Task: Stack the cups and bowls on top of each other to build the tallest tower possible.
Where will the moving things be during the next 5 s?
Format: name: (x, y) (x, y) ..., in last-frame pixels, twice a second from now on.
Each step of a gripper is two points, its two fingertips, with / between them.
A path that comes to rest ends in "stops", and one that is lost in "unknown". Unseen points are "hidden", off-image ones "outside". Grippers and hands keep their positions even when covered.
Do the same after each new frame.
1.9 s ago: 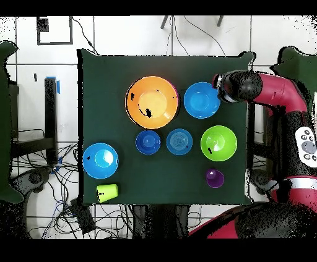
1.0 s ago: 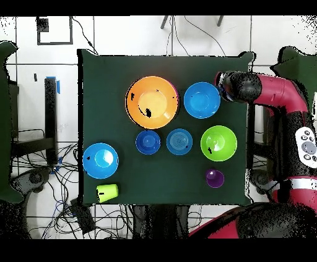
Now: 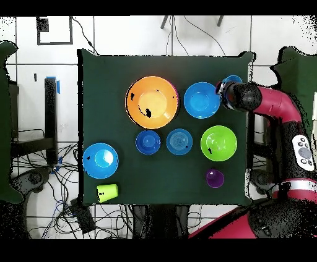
light blue cup: (231, 86) (229, 90) (228, 89) (228, 88) hidden hidden hidden hidden (189, 117) (175, 122) hidden
gripper: (220, 86)/(229, 88) (217, 88)/(225, 90) (225, 84)/(225, 84) (221, 85)/(221, 85) (217, 85)/(217, 85) (223, 88)/(223, 88) (230, 90)/(230, 90) (203, 100)/(203, 100) (172, 113)/(172, 113) (161, 114)/(161, 114) (159, 116)/(159, 116)

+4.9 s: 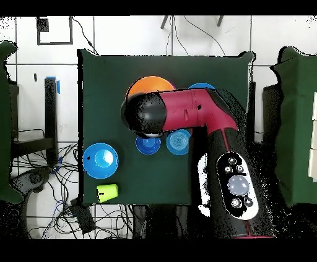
light blue cup: hidden hidden hidden (156, 131) (155, 132) (153, 132) (150, 129) (147, 122) (146, 117) (146, 115) hidden
gripper: (160, 115)/(160, 115) (158, 118)/(158, 118) (153, 123)/(153, 123) (148, 126)/(148, 126) (150, 128)/(150, 128) (149, 127)/(149, 127) (146, 124)/(146, 124) (142, 115)/(142, 115) (140, 110)/(140, 110) (140, 108)/(140, 108) (140, 106)/(140, 106)

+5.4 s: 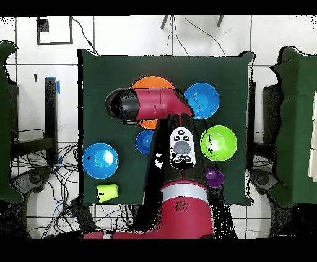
gripper: (141, 105)/(141, 105) (144, 106)/(144, 106) (146, 103)/(146, 103) (146, 101)/(146, 101) (146, 101)/(146, 101) (146, 100)/(146, 100) (145, 99)/(145, 99) (146, 98)/(146, 98) (148, 98)/(148, 98) (145, 99)/(145, 99) (143, 100)/(143, 100)

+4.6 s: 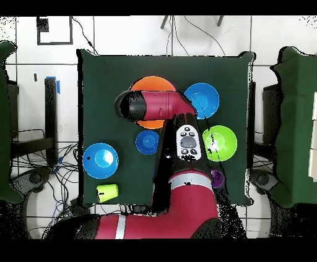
light blue cup: hidden hidden hidden hidden hidden hidden (148, 119) (150, 120) (153, 118) stops
gripper: (144, 99)/(144, 99) (142, 100)/(142, 100) (141, 101)/(141, 101) (141, 104)/(141, 104) (141, 105)/(141, 105) (143, 110)/(143, 110) (146, 113)/(146, 113) (148, 113)/(148, 113) (150, 112)/(150, 112) (150, 110)/(150, 110) (147, 110)/(147, 110)

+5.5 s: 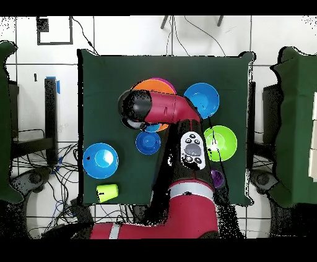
light blue cup: (152, 123) (150, 127) (150, 129) (158, 119) (161, 114) (160, 114) (159, 115) (159, 119) (155, 122) (156, 123) hidden
large orange bowl: (151, 106) (147, 113) (146, 121) (147, 115) (149, 112) (148, 112) (148, 113) (149, 114) stops
pink bowl: (157, 100) (157, 100) (157, 100) (158, 92) (159, 88) (159, 87) stops
gripper: (144, 117)/(144, 117) (141, 122)/(141, 122) (143, 123)/(143, 123) (152, 113)/(152, 113) (155, 107)/(155, 107) (154, 107)/(154, 107) (154, 108)/(154, 108) (150, 112)/(153, 114) (145, 116)/(153, 121) (142, 122)/(150, 126) (136, 120)/(145, 126)

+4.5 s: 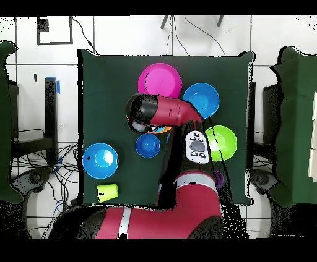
light blue cup: (156, 123) hidden hidden (151, 121) (151, 121) (151, 121) hidden hidden (149, 121) stops
gripper: (142, 122)/(150, 126) (136, 120)/(145, 126) (124, 120)/(131, 129) (139, 112)/(142, 122) (153, 111)/(157, 120) (146, 108)/(152, 115) (149, 98)/(156, 105) (156, 93)/(161, 100) (148, 97)/(152, 103) (140, 100)/(142, 107) (133, 101)/(135, 108)

